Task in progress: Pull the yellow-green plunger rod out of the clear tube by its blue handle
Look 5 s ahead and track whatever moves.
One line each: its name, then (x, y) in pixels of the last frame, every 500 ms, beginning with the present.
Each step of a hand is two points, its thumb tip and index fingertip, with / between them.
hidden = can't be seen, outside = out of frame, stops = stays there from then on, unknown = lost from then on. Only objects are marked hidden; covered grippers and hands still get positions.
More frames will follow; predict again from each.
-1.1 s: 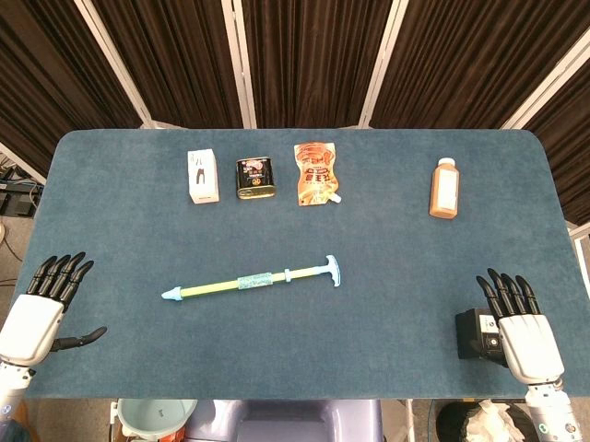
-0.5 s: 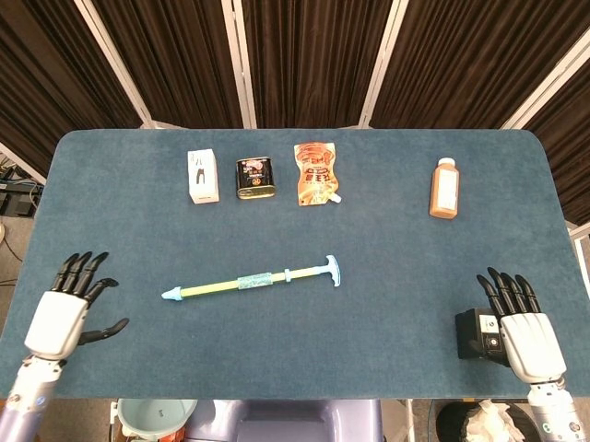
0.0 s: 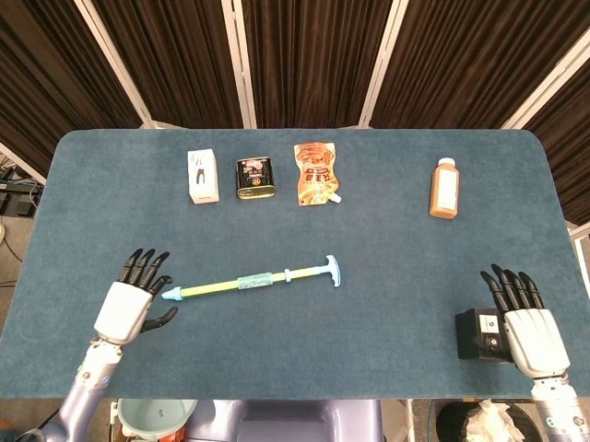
blue and yellow-green syringe water pump: (254, 281) (254, 281) (254, 281) (254, 276) (254, 270) (256, 273) (258, 281) (256, 308) (249, 326) (243, 331) (239, 331)
left robot hand: (177, 308)/(171, 281) (193, 304)/(188, 277) (195, 302)/(191, 279) (194, 301)/(186, 280) (195, 300)/(188, 281) (199, 308)/(192, 289) (204, 320)/(195, 302) (201, 345)/(191, 328) (195, 358)/(186, 339) (190, 361)/(181, 343) (179, 362)/(170, 345)
right robot hand: (475, 339)/(481, 272) (486, 337)/(495, 266) (484, 331)/(497, 263) (481, 331)/(492, 263) (458, 338)/(461, 274) (393, 335)/(380, 281) (355, 330)/(337, 275) (333, 331)/(313, 278) (321, 338)/(306, 293) (309, 335)/(302, 301) (309, 320)/(304, 292)

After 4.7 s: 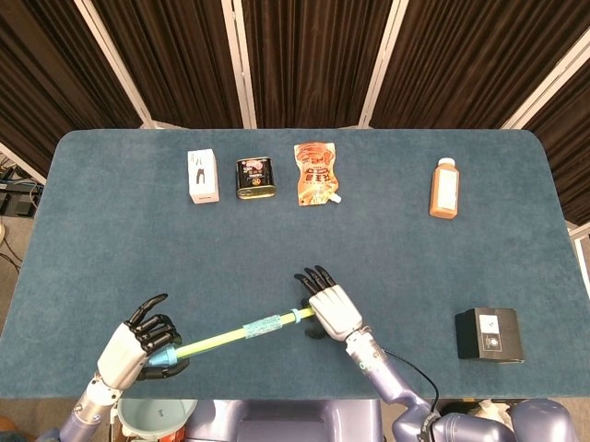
blue and yellow-green syringe water pump: (242, 332) (237, 331) (233, 324) (229, 317) (224, 308) (225, 304) (226, 290) (240, 278) (242, 278) (242, 269) (250, 267)
left robot hand: (188, 361)/(180, 343) (173, 363)/(164, 345) (164, 355)/(154, 338) (147, 359)/(137, 342) (124, 367)/(114, 349) (121, 377)/(111, 357) (122, 372)/(112, 355) (128, 372)/(119, 355) (132, 361)/(126, 343) (134, 327)/(134, 309) (110, 308)/(100, 262)
right robot hand: (306, 331)/(302, 301) (312, 312)/(305, 286) (320, 302)/(313, 275) (329, 285)/(322, 255) (345, 258)/(340, 227) (352, 235)/(348, 207) (355, 208)/(351, 181) (381, 187)/(380, 158) (383, 191)/(383, 162) (379, 209)/(383, 147) (365, 240)/(361, 182)

